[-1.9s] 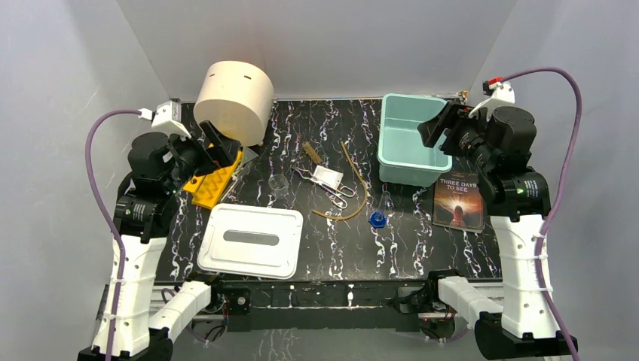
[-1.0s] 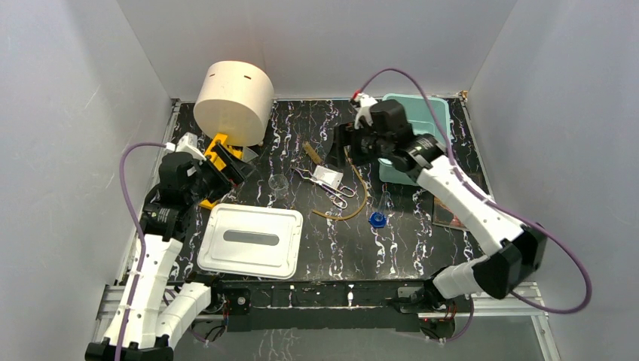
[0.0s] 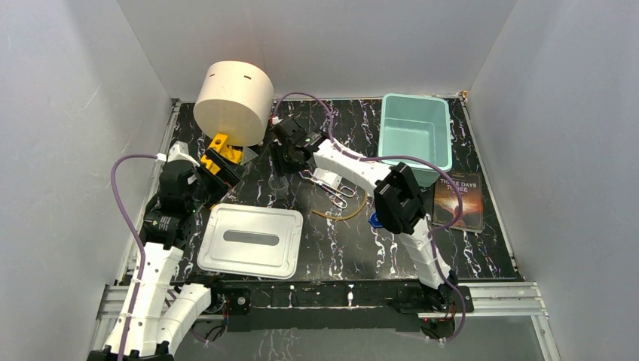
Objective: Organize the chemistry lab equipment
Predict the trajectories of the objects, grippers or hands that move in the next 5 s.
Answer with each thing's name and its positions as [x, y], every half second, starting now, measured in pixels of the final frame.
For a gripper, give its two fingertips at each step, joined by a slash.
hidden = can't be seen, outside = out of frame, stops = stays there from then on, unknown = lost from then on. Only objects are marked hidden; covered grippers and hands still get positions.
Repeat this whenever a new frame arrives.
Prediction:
clear glass beaker: [279, 185] [279, 185] [279, 185] [279, 185] [279, 185] [288, 166] [322, 140] [390, 110] [396, 119] [394, 127] [388, 127]
robot's left gripper: [224, 186]/[244, 167] [226, 190]/[246, 170] [225, 190]/[246, 171] [225, 191]/[246, 172] [225, 194]/[247, 175] [234, 196]/[256, 182] [246, 191]/[265, 177] [248, 189]/[267, 175] [244, 192]/[266, 179] [249, 181]/[270, 167] [250, 174]/[272, 161]
robot's right gripper: [278, 175]/[292, 172] [279, 180]/[289, 175] [281, 180]/[288, 177] [282, 179]/[289, 175] [285, 180]/[286, 179] [292, 181]/[292, 181] [318, 154]/[318, 154] [373, 113]/[373, 113] [415, 108]/[415, 108] [408, 130]/[408, 130] [399, 120]/[399, 120]

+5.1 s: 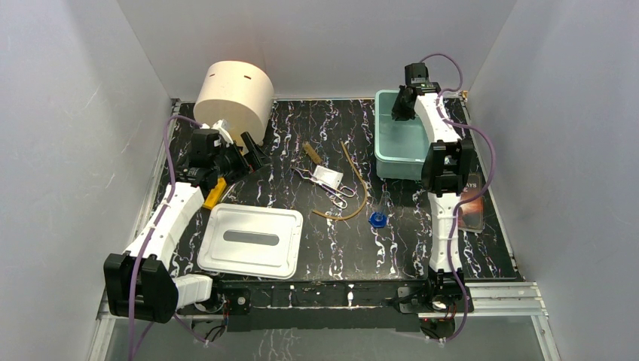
robot's left gripper: [249, 173]/[271, 161] [247, 169]/[270, 157] [246, 159]/[269, 148] [236, 157]/[261, 144] [228, 160]/[253, 144] [226, 162]/[252, 146] [227, 162]/[253, 146] [232, 162]/[256, 146] [239, 163]/[262, 146] [261, 162]/[279, 144] [282, 163]/[293, 149]
robot's right gripper: [394, 118]/[395, 119] [395, 116]/[410, 122] [364, 106]/[389, 105] [311, 158]/[326, 149] [304, 185]/[317, 178] [300, 171]/[307, 168] [305, 173]/[310, 169] [309, 173]/[309, 173] [307, 173]/[307, 173] [305, 163]/[305, 163] [299, 163]/[299, 163]

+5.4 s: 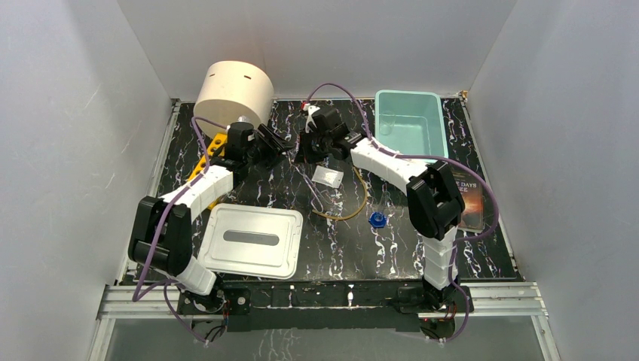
metal crucible tongs: [312, 186] [309, 186] [307, 185] [307, 172] [314, 159] [316, 153] [333, 137] [389, 125] [415, 126] [416, 135] [415, 140]
robot's left gripper: [285, 156]/[293, 145] [289, 150]/[293, 145] [295, 145]/[296, 144] [296, 129]/[298, 128] [299, 123]/[300, 121] [292, 127]/[302, 113] [267, 128]/[286, 115] [261, 130]/[282, 118] [263, 133]/[283, 122] stops
robot's right gripper: [297, 160]/[297, 160] [299, 160]/[299, 160] [297, 158]/[303, 157] [300, 153]/[316, 147] [298, 159]/[310, 156] [302, 159]/[302, 159] [341, 128]/[341, 128] [410, 101]/[410, 101] [413, 125]/[413, 125] [416, 139]/[416, 139] [413, 136]/[417, 136]

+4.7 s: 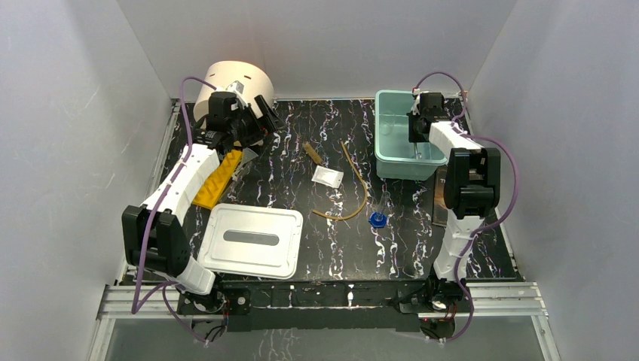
small white packet: [327, 177] [327, 177] [327, 177] [327, 177] [327, 177] [327, 177] [327, 177] [325, 179] [323, 183] [321, 186] [316, 187]
robot's left gripper: [264, 136]/[284, 124] [264, 135]/[285, 123] [265, 136]/[285, 124] [265, 137]/[285, 125] [233, 119]/[258, 105] [235, 129]/[259, 113] [241, 126]/[265, 110] [244, 126]/[267, 110] [249, 132]/[271, 116] [262, 164]/[281, 146] [276, 177]/[293, 160]
robot's right gripper: [414, 139]/[414, 139] [414, 136]/[419, 136] [416, 112]/[428, 113] [383, 105]/[401, 103] [321, 132]/[336, 124] [323, 167]/[339, 161] [322, 178]/[341, 170] [323, 178]/[338, 171] [328, 180]/[330, 179] [331, 183]/[331, 183] [325, 182]/[325, 182]

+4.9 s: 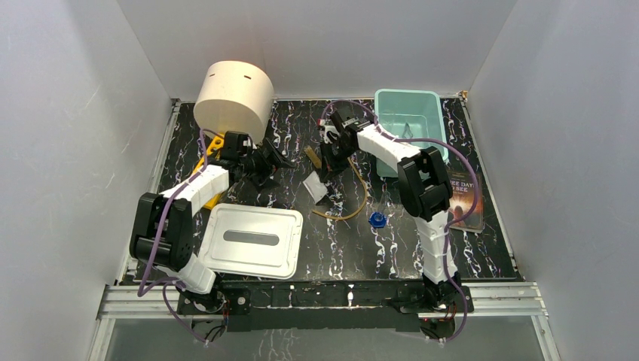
robot's left gripper: [279, 184]/[294, 166] [283, 189]/[294, 177] [279, 192]/[291, 179] [279, 191]/[291, 179] [280, 190]/[292, 178] [280, 190]/[292, 178] [280, 190]/[293, 177] [293, 191]/[305, 179] [307, 183]/[315, 173] [310, 186]/[312, 184] [308, 177]/[309, 177]
robot's right gripper: [321, 180]/[321, 180] [318, 184]/[326, 183] [316, 193]/[333, 188] [318, 191]/[334, 185] [314, 191]/[329, 185] [319, 199]/[333, 193] [328, 195]/[332, 194] [327, 195]/[330, 194] [321, 194]/[323, 193] [321, 193]/[323, 193] [322, 179]/[333, 178]

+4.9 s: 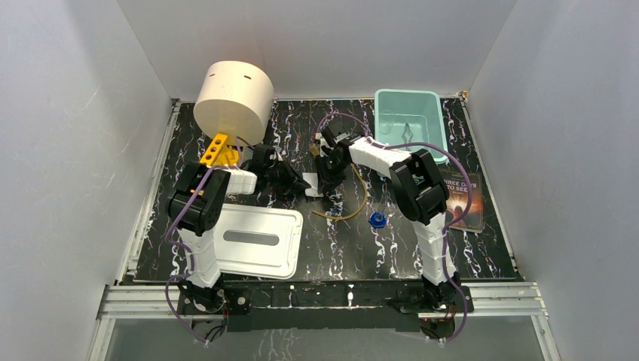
small white packet: [313, 184] [312, 152] [320, 131] [324, 125] [347, 110] [390, 118] [391, 141] [390, 148] stops
robot's left gripper: [310, 187]/[311, 186] [308, 158]/[309, 157] [317, 134]/[318, 133] [318, 129]/[319, 129] [315, 135]/[322, 125] [306, 146]/[319, 135] [304, 150]/[318, 139] [303, 152]/[318, 141] [299, 154]/[315, 144] [282, 159]/[301, 146] [270, 161]/[290, 148]
robot's right gripper: [320, 192]/[323, 191] [326, 145]/[343, 146] [323, 134]/[332, 136] [323, 126]/[327, 128] [340, 112]/[340, 112] [395, 119]/[395, 119] [389, 151]/[389, 151] [384, 143]/[390, 144] [389, 119]/[401, 122] [337, 129]/[351, 128] [326, 166]/[338, 163]

